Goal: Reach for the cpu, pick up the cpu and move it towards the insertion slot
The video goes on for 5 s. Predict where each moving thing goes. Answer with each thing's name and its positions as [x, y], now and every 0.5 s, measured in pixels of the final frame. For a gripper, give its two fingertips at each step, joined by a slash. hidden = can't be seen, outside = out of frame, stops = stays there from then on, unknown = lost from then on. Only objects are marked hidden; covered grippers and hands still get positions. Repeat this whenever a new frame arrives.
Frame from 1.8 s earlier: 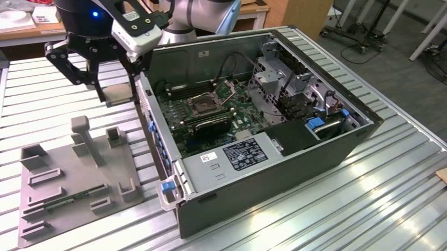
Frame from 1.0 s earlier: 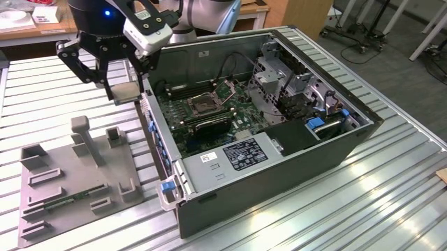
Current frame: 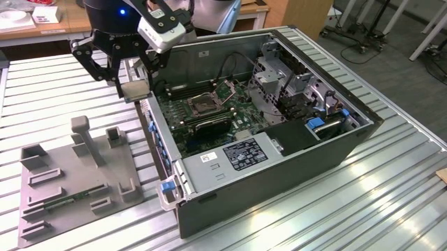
square silver CPU: [136, 91] [140, 90] [143, 89] [144, 89] [145, 89] [147, 88] [151, 87] [153, 87] [155, 86] [157, 86] [159, 85]
black two-finger gripper: [121, 96]/[152, 89] [125, 95]/[155, 88] [128, 95]/[158, 88] [129, 94]/[159, 87] [130, 94]/[160, 87] [132, 94]/[162, 86] [136, 93]/[166, 86] [139, 92]/[168, 85] [141, 92]/[170, 85] [143, 91]/[172, 84] [145, 91]/[174, 84]

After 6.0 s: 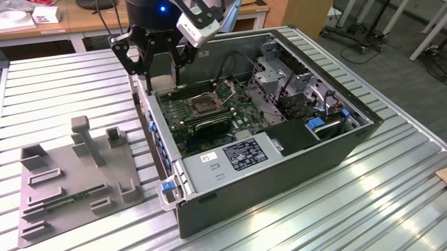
square silver CPU: [163, 84] [166, 84] [170, 83] [174, 82] [177, 82] [178, 82] stops
black two-finger gripper: [149, 90]/[178, 83] [153, 90]/[181, 83] [157, 89]/[185, 82] [161, 88]/[189, 81] [164, 87]/[191, 80] [165, 87]/[192, 80] [166, 87]/[193, 80] stops

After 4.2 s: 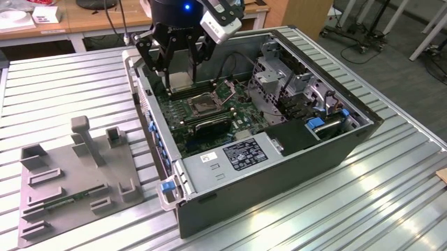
square silver CPU: [180, 81] [181, 81] [182, 81] [184, 80] [188, 79] [192, 79] [197, 78] [203, 77] [210, 76] [216, 75] [221, 74]
black two-finger gripper: [168, 86]/[194, 79] [168, 86]/[195, 79] [170, 86]/[196, 79] [172, 86]/[198, 79] [176, 85]/[202, 78] [180, 84]/[205, 77] [185, 83]/[210, 76] [192, 82]/[216, 75] [198, 81]/[222, 74] [205, 80]/[229, 73] [211, 79]/[234, 72]

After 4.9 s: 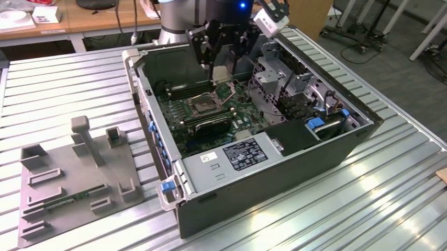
square silver CPU: [221, 74] [222, 73] [221, 72] [219, 70] [217, 68] [213, 65] [209, 64] [206, 63] [204, 62] stops
black two-finger gripper: [210, 79]/[233, 73] [212, 78]/[235, 72] [211, 77]/[234, 71] [210, 75]/[232, 69] [206, 71]/[228, 66] [203, 69]/[224, 63] [200, 68]/[220, 62] [197, 67]/[217, 61] [195, 65]/[215, 60] stops

